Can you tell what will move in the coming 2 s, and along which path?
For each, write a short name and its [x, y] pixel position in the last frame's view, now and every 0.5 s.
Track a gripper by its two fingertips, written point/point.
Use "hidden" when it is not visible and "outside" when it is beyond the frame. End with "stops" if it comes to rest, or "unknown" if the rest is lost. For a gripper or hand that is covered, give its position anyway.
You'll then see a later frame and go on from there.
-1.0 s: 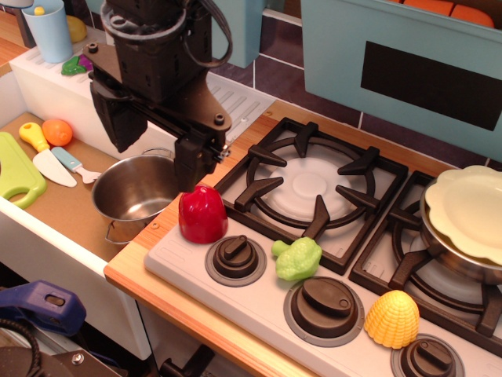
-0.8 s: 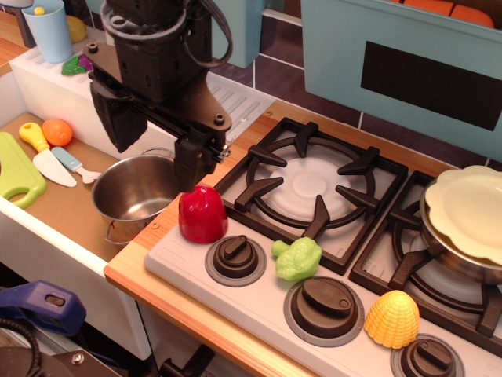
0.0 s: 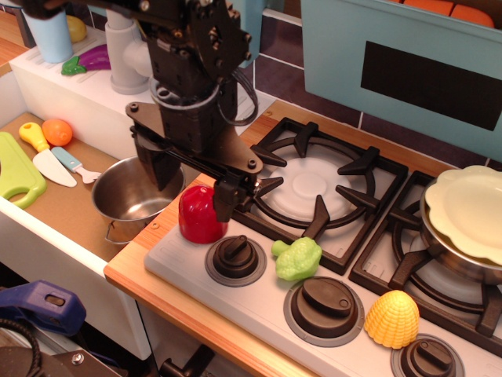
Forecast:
red toy pepper: [202, 214] [202, 214] [202, 214] [196, 209] [154, 170]
black robot gripper: [161, 190]/[223, 221] [167, 197]/[222, 225] [177, 210]/[228, 234] [173, 203]/[217, 226] [133, 163]/[174, 188]

